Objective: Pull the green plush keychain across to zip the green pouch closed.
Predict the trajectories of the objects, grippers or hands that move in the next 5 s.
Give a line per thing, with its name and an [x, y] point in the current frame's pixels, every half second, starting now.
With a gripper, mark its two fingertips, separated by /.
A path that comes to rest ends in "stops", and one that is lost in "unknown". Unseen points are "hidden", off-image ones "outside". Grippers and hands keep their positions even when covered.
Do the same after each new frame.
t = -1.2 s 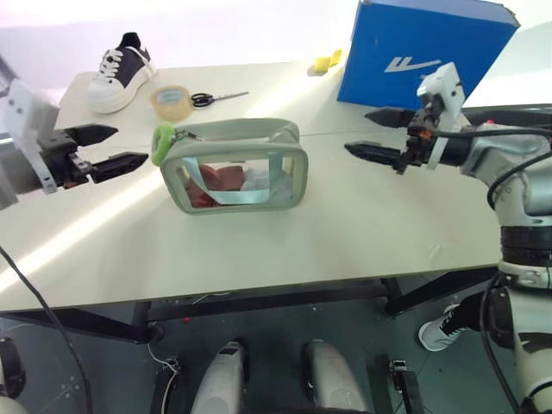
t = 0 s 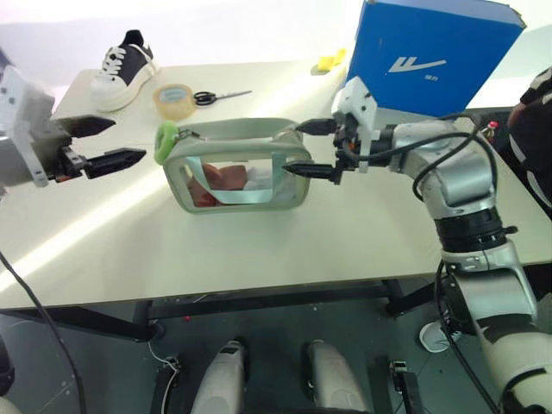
green pouch with clear window: [235, 166] [233, 169] [238, 184] stops
green plush keychain: [163, 143] [164, 141] [172, 145] [174, 147] [174, 147] [180, 146] [195, 145] [211, 144] stops
left gripper: [116, 122]/[147, 152] [125, 138]/[155, 166] [135, 139]/[164, 166] [146, 138]/[170, 160] [155, 137]/[175, 154] [161, 140]/[179, 155] [164, 133]/[183, 155] [167, 127]/[187, 155] [161, 150]/[177, 175] [169, 173]/[176, 182] [175, 186]/[179, 189]
right gripper: [294, 128]/[282, 166] [290, 151]/[282, 167] [294, 170]/[290, 181] [295, 174]/[292, 185] [295, 174]/[292, 185] [294, 175]/[291, 186] [294, 174]/[290, 185] [294, 174]/[290, 185] [294, 171]/[290, 184] [293, 165]/[289, 182] [265, 132]/[255, 160]

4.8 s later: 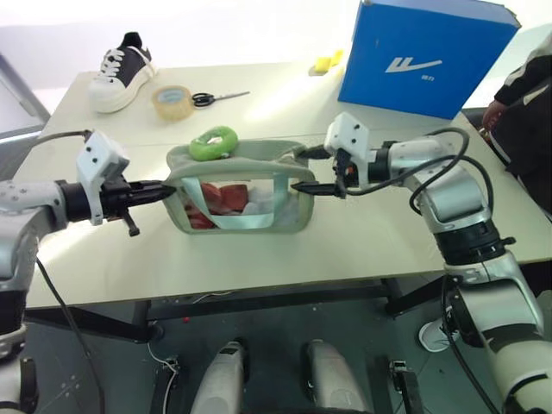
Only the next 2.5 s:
right gripper: [296, 154]/[290, 185] [220, 98]/[203, 121] [223, 129]/[212, 145] [255, 154]/[247, 165] [287, 179]/[283, 186] [301, 185]/[298, 193]

